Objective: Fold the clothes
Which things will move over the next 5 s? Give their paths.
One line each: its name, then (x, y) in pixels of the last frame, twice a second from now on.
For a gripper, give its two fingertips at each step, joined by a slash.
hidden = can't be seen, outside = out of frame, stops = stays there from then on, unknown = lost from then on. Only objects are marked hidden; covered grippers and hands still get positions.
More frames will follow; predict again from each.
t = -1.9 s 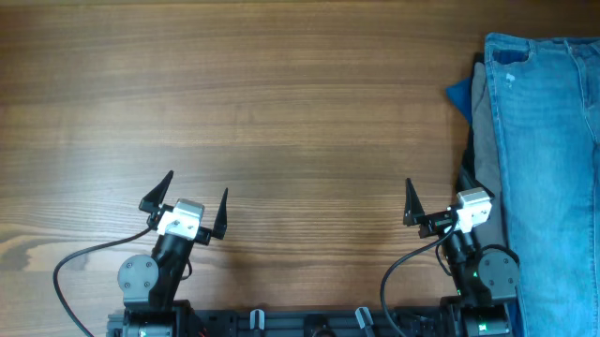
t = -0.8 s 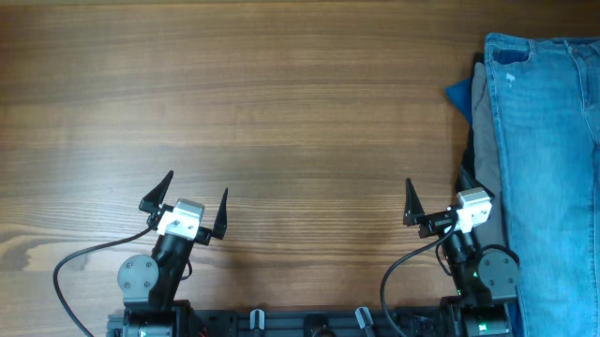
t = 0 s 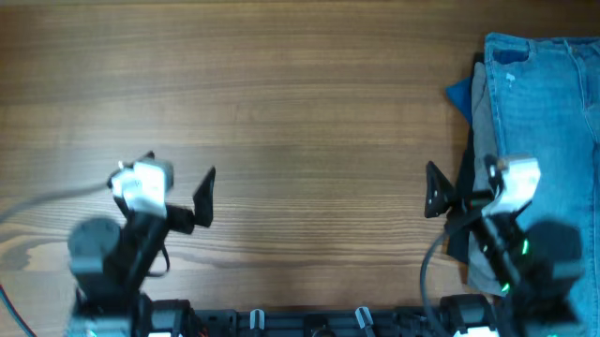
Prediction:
light blue jeans: (549, 178) (549, 178) (556, 178) (564, 178) (393, 182) (307, 184) (307, 184) (307, 184) (307, 184) (307, 184) (229, 148)
robot's left gripper: (155, 154)/(211, 169) (170, 114)/(219, 118) (180, 115)/(217, 110) (177, 127)/(219, 120) (45, 136)/(106, 111) (123, 93)/(173, 81) (179, 86)/(210, 83) (123, 51)/(123, 51) (154, 72)/(186, 62) (192, 96)/(193, 96) (20, 82)/(38, 58)
robot's right gripper: (429, 163)/(484, 156) (418, 57)/(462, 67) (486, 93)/(501, 102) (534, 71)/(534, 71) (217, 107)/(239, 87) (380, 28)/(421, 32) (387, 46)/(433, 54) (389, 48)/(436, 56) (389, 52)/(436, 59) (389, 59)/(436, 67) (388, 59)/(437, 67)

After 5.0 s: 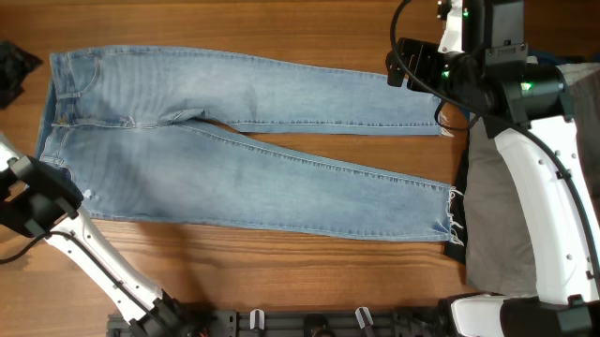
robot's left gripper: (23, 84)/(41, 59) (89, 87)/(109, 73) (24, 59)/(62, 38) outside/(39, 38) (24, 157)/(92, 125) (56, 187)/(104, 149) (31, 200)/(69, 156) (18, 184)/(56, 141) (14, 178)/(52, 135) stops
robot's right gripper: (388, 59)/(436, 67) (385, 100)/(386, 101) (363, 51)/(366, 54) (410, 54)/(431, 64) (414, 157)/(452, 167) (409, 226)/(434, 245) (401, 223)/(423, 238) (389, 232)/(404, 242) (410, 208)/(421, 215) (385, 222)/(399, 231) (391, 215)/(392, 216)

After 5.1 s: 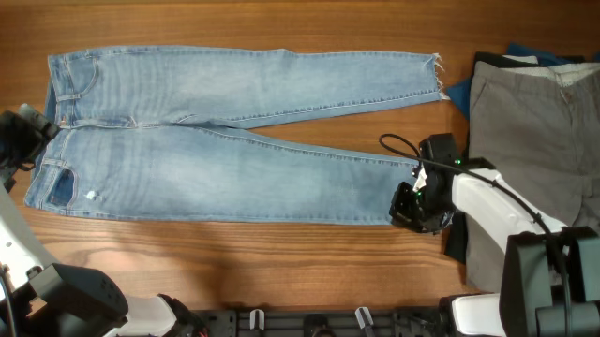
light blue jeans: (220, 136) (215, 128) (215, 128) (198, 127) (193, 142) (195, 147) (197, 147) (199, 147) (199, 147) (199, 147) (221, 141)
robot's left gripper: (13, 178)/(51, 135) (23, 235)/(40, 192) (69, 219)/(73, 200) (76, 218)/(76, 218) outside (14, 204)/(15, 202) (6, 195)/(24, 169) (33, 193)/(47, 174) (61, 207)/(74, 188) (70, 205)/(88, 178) (70, 156)/(92, 132)
robot's right gripper: (394, 222)/(394, 222) (396, 171)/(397, 171) (396, 168)/(396, 168) (401, 157)/(401, 157) (400, 112)/(401, 112) (382, 79)/(383, 79) (358, 50)/(398, 54) (381, 74)/(407, 78) (404, 69)/(404, 69) (390, 72)/(421, 74) (394, 85)/(395, 85)

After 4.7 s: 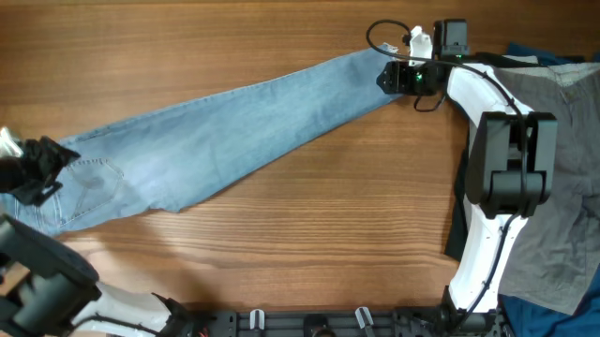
light blue jeans: (199, 147) (236, 137) (273, 126) (295, 120) (295, 120) (295, 120) (296, 120) (281, 114) (225, 93) (268, 81) (263, 85)
robot's left gripper: (64, 184)/(81, 157) (74, 151)/(97, 128) (78, 148)/(100, 125) (79, 149)/(105, 124) (197, 150)/(227, 136) (195, 158)/(225, 141) (190, 153)/(218, 142) (208, 160)/(208, 160) (188, 68)/(190, 68) (267, 75)/(304, 69) (241, 115)/(248, 113)
robot's right gripper: (377, 82)/(400, 83) (494, 8)/(495, 9) (273, 74)/(274, 74) (257, 109)/(272, 102) (332, 104)/(332, 104) (278, 160)/(278, 160) (278, 160)/(278, 160) (278, 160)/(278, 160) (329, 108)/(329, 108) (332, 101)/(335, 102) (303, 104)/(306, 104)

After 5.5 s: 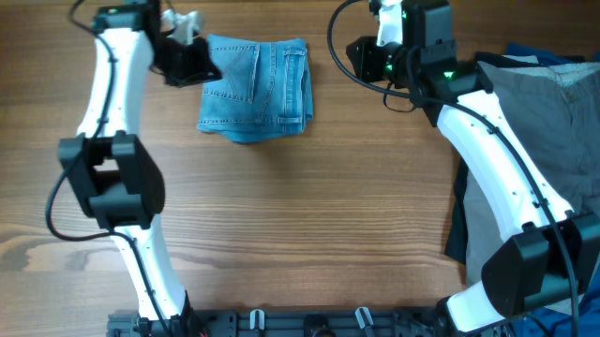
light blue jeans: (256, 89) (216, 102) (150, 123) (84, 144) (81, 143) (77, 141) stops
robot's left gripper: (222, 75)/(223, 74) (179, 108)/(183, 105) (59, 161)/(65, 150) (106, 131)/(108, 129) (69, 76)/(89, 66) (126, 122)/(186, 131) (123, 122)/(184, 130) (123, 121)/(184, 130) (123, 121)/(184, 130) (81, 155)/(167, 181) (153, 164)/(216, 188)
robot's right gripper: (349, 53)/(356, 52) (356, 69)/(361, 70) (358, 67)/(363, 67) (360, 71)/(364, 72) (377, 52)/(381, 52) (453, 165)/(521, 150) (458, 141)/(530, 128) (385, 193)/(432, 169) (380, 194)/(424, 172) stops

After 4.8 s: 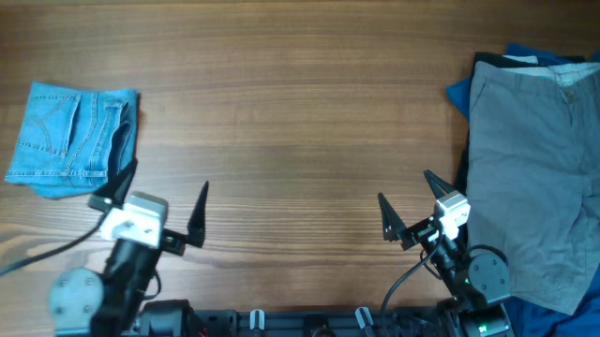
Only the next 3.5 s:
robot's left gripper: (137, 159)/(202, 180) (178, 167)/(229, 189) (185, 173)/(233, 194) stops

